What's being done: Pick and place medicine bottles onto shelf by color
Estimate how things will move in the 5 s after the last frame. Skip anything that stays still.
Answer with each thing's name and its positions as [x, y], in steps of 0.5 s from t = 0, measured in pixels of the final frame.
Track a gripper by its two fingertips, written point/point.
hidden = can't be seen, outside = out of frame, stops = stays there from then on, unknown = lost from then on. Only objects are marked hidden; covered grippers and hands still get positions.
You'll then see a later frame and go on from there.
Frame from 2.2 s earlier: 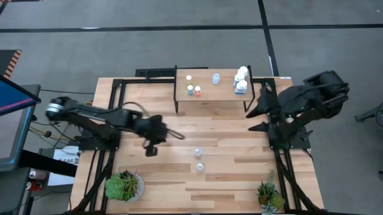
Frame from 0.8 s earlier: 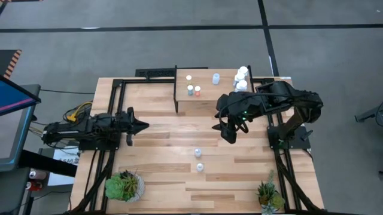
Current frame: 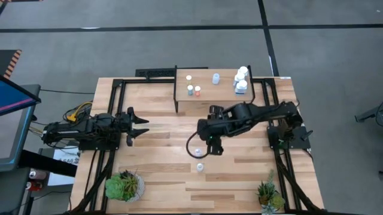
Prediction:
robot's right gripper: [206, 137]/[207, 126] [202, 145]/[204, 134] [198, 153]/[201, 143] [198, 155]/[202, 144] [200, 155]/[203, 144] [197, 157]/[200, 147] [194, 158]/[197, 147] [195, 155]/[197, 148] [193, 146]/[195, 142] [204, 105]/[207, 102] [209, 87]/[212, 85]

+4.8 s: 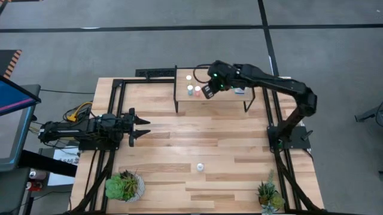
robot's right gripper: [209, 87]/[213, 85] [207, 86]/[211, 85] [207, 87]/[214, 83] [210, 82]/[218, 79] [208, 129]/[212, 120] [210, 174]/[210, 162] [205, 183]/[207, 172] [207, 173]/[209, 163] [203, 172]/[204, 162] stops

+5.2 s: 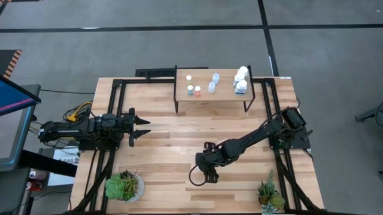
robot's right gripper: [202, 171]/[203, 161] [202, 171]/[202, 161] [204, 174]/[204, 164] [204, 173]/[204, 163] [205, 172]/[205, 162] [206, 171]/[206, 161] [201, 163]/[205, 155] [201, 166]/[207, 159] [202, 166]/[207, 159] [204, 165]/[208, 157] [207, 169]/[208, 160]

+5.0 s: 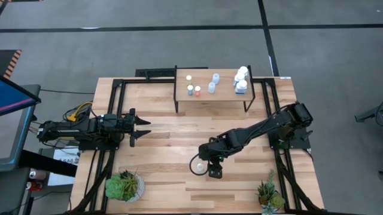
robot's right gripper: [207, 169]/[208, 160] [206, 173]/[206, 163] [205, 170]/[206, 161] [202, 172]/[202, 162] [200, 171]/[199, 162] [200, 172]/[199, 162] [199, 169]/[199, 163] [202, 150]/[203, 146] [216, 108]/[218, 105] [218, 94]/[221, 92] [219, 90]/[222, 87]

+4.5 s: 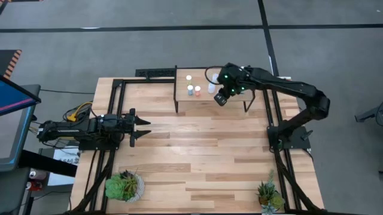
robot's right gripper: [218, 94]/[221, 92] [219, 90]/[222, 87] [218, 90]/[224, 84] [221, 92]/[227, 85] [229, 141]/[228, 130] [226, 138]/[227, 127] [223, 135]/[223, 125] [228, 132]/[226, 123] [233, 134]/[231, 125] [238, 131]/[237, 122] [238, 130]/[238, 121]

